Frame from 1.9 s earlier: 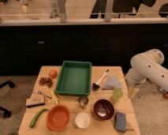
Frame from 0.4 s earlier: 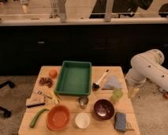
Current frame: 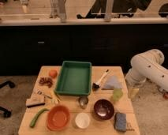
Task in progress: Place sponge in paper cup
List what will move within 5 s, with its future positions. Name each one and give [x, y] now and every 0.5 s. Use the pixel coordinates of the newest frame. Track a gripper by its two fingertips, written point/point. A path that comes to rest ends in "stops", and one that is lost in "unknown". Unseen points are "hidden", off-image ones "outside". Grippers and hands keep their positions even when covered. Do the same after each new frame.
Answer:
robot's right gripper: [130, 98]/[125, 78] [130, 98]/[125, 78] [131, 99]/[132, 81] [131, 99]/[137, 83] [131, 98]/[138, 83] [134, 101]/[149, 89] [132, 107]/[150, 99] [128, 109]/[146, 100] [128, 109]/[147, 101] [130, 117]/[153, 116] [120, 126]/[144, 122]

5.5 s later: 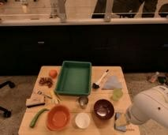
robot's right gripper: [118, 125]/[140, 121] [115, 127]/[136, 123] [115, 129]/[135, 124] [114, 130]/[136, 129] [112, 131]/[134, 133] [111, 130]/[131, 132] [110, 128]/[130, 130] [110, 126]/[129, 128] [110, 125]/[128, 126] [115, 126]/[123, 126] [117, 126]/[121, 126]

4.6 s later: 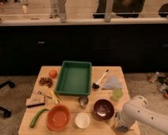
blue sponge: [121, 122] [121, 122] [124, 121] [127, 120] [130, 119] [131, 118] [127, 118] [120, 122] [115, 126] [112, 125] [100, 125]
robot's right gripper: [116, 126]/[122, 126] [117, 126]/[121, 126] [121, 124]/[125, 125] [124, 123]/[128, 124] [127, 123]/[131, 123] [129, 122]/[133, 123] [124, 123]/[128, 123] [117, 130]/[121, 128] [112, 133]/[116, 131] [112, 133]/[116, 131] [99, 132]/[103, 129]

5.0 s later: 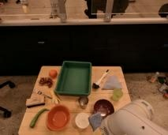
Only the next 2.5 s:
blue sponge: [100, 125] [92, 123] [88, 123] [83, 124] [78, 120] [79, 117]
robot's right gripper: [99, 132]/[103, 129] [90, 131]/[94, 127] [87, 130]/[91, 126] [82, 132]/[85, 128] [76, 128]/[79, 123] [76, 124]/[79, 120]

